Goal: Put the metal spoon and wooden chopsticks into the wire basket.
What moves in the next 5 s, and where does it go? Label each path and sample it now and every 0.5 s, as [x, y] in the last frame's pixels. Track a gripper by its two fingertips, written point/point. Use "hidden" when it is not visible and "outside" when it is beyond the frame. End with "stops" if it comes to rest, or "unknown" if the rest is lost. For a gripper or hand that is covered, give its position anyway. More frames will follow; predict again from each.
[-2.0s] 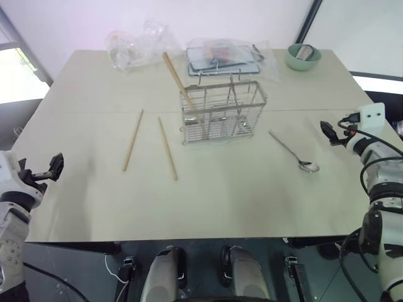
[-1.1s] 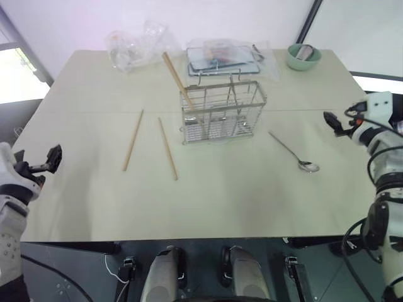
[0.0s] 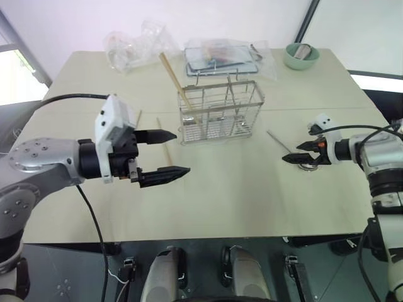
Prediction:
metal spoon: [294, 152] [292, 152] [312, 44] [269, 68] [245, 100] [247, 103] [251, 101] stops
wooden chopstick: [133, 140] [133, 140] [133, 140] [133, 140] [133, 140] [133, 140] [137, 138] [137, 138] [129, 103] [160, 37] [197, 52]
left gripper: [190, 169]/[177, 137] [188, 166]/[174, 133] [184, 116]/[163, 90] [186, 110]/[164, 85] [177, 105]/[152, 84] [124, 98]/[96, 94] [145, 126]/[133, 121] [150, 130]/[139, 126] [139, 102]/[130, 95] [156, 1]/[151, 1] [200, 16]/[196, 16]
right gripper: [282, 158]/[297, 147] [285, 152]/[289, 150] [309, 52]/[312, 48] [263, 57]/[267, 56] [241, 65]/[258, 61] [276, 90]/[282, 69] [261, 138]/[263, 115] [258, 145]/[263, 120] [257, 142]/[263, 119] [260, 138]/[267, 117] [264, 134]/[272, 115]

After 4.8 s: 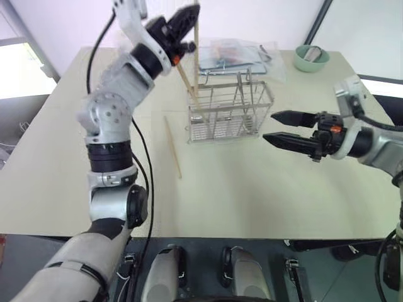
wooden chopstick: [196, 49] [198, 55] [195, 74] [191, 88] [191, 88] [191, 88] [195, 89] stops
wooden chopstick: [172, 147] [172, 147] [172, 147] [172, 147] [172, 147] [172, 147] [166, 136] [158, 107] [185, 57] [205, 46] [208, 64]
left gripper: [199, 6]/[195, 5] [202, 33]/[198, 33] [190, 19]/[169, 19] [157, 24]/[122, 25] [182, 121]/[159, 115] [181, 126]/[160, 122] [172, 128]/[161, 126] [157, 95]/[151, 92] [182, 29]/[176, 28] [206, 3]/[201, 2] [200, 23]/[192, 17]
right gripper: [263, 136]/[271, 116] [265, 131]/[275, 113] [264, 130]/[274, 112] [263, 130]/[273, 112] [258, 129]/[268, 111] [261, 130]/[272, 114] [261, 129]/[273, 113] [261, 126]/[273, 110] [263, 122]/[276, 107] [268, 122]/[281, 108] [276, 122]/[290, 108]

